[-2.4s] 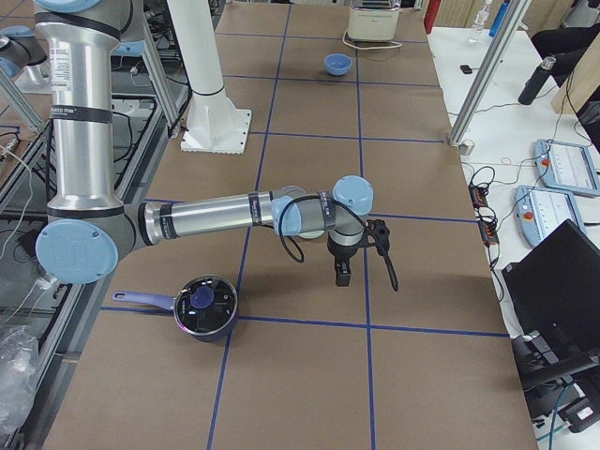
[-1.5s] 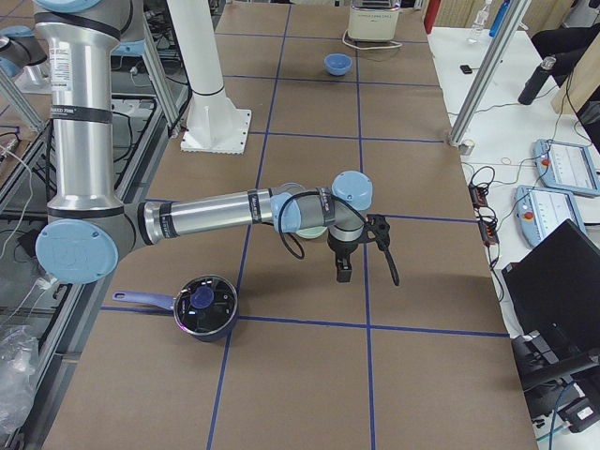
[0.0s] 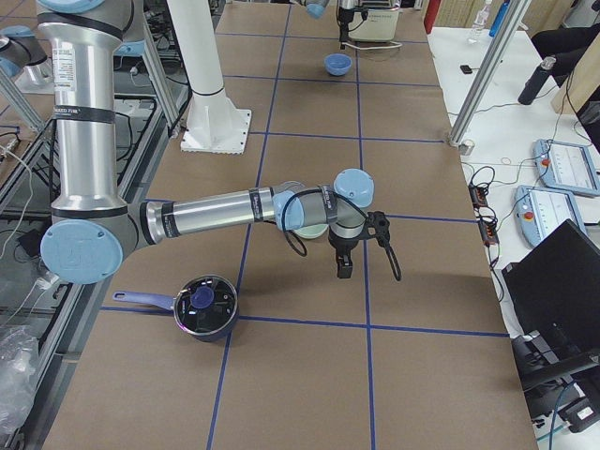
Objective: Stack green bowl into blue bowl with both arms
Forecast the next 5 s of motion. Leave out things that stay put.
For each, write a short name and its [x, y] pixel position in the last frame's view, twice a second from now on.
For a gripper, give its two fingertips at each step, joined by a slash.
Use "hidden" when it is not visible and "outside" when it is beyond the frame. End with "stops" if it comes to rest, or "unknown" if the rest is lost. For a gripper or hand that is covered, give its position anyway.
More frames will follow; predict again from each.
blue bowl: [337, 64] [338, 65] [339, 65] [340, 66] [341, 66] [342, 65] [342, 69] [337, 84] [333, 99] [325, 115] [320, 122]
robot's left gripper: [340, 42]/[341, 49] [337, 50]/[338, 57] [337, 53]/[337, 60] [337, 56]/[338, 60] [338, 59]/[338, 59] [338, 58]/[339, 58] [341, 58]/[341, 58] [339, 72]/[339, 72] [323, 97]/[323, 97] [318, 109]/[318, 109] [311, 115]/[312, 115]

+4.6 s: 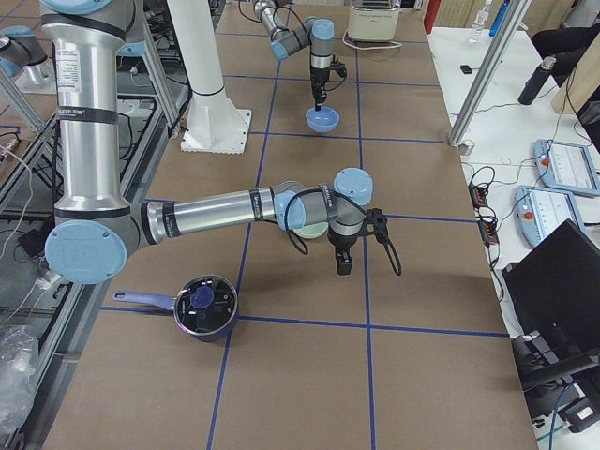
robot's left gripper: [317, 110]/[317, 111] [310, 116]/[310, 117] [309, 117]/[310, 118] [308, 109]/[312, 116] [320, 86]/[325, 93] [331, 69]/[334, 77] [335, 58]/[336, 67] [335, 52]/[335, 61] stops
robot's right gripper: [334, 244]/[340, 271] [334, 243]/[340, 271] [334, 243]/[339, 271] [339, 235]/[346, 262] [338, 223]/[347, 248] [322, 221]/[331, 246] [316, 218]/[324, 240] [313, 221]/[321, 240] [311, 226]/[318, 243] [311, 229]/[317, 241] [314, 234]/[315, 235]

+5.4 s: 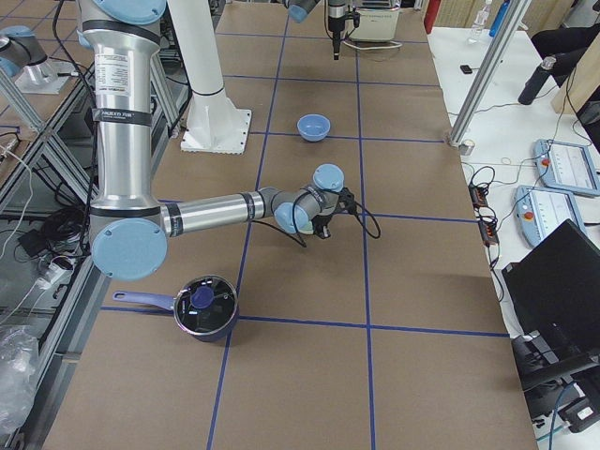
green bowl: [310, 218] [319, 193] [328, 168] [333, 145] [326, 126] [319, 107] [318, 108] [319, 113] [319, 115] [317, 120] [314, 124]
robot's right gripper: [315, 231]/[316, 232] [325, 209]/[325, 210] [333, 185]/[333, 186] [333, 151]/[333, 152] [322, 126]/[322, 127] [319, 117]/[319, 118] [321, 121]/[321, 122] [321, 125]/[321, 125] stops

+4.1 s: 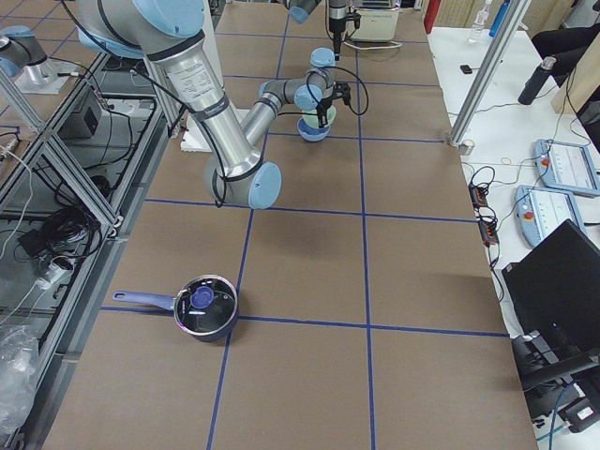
robot's left gripper: [335, 52]/[335, 61] [335, 52]/[335, 61] [336, 52]/[335, 61] [336, 52]/[335, 61] [337, 48]/[337, 57] [342, 29]/[340, 37] [339, 12]/[335, 20] outside/[331, 6] outside/[328, 4] outside/[325, 5] outside/[323, 6]
robot's right gripper: [321, 127]/[321, 127] [321, 127]/[321, 128] [320, 125]/[321, 129] [319, 118]/[322, 133] [323, 110]/[327, 128] [334, 118]/[337, 137] [344, 144]/[346, 164] [338, 199]/[339, 224] [329, 261]/[326, 291] [320, 289]/[318, 321] [318, 290]/[315, 323]

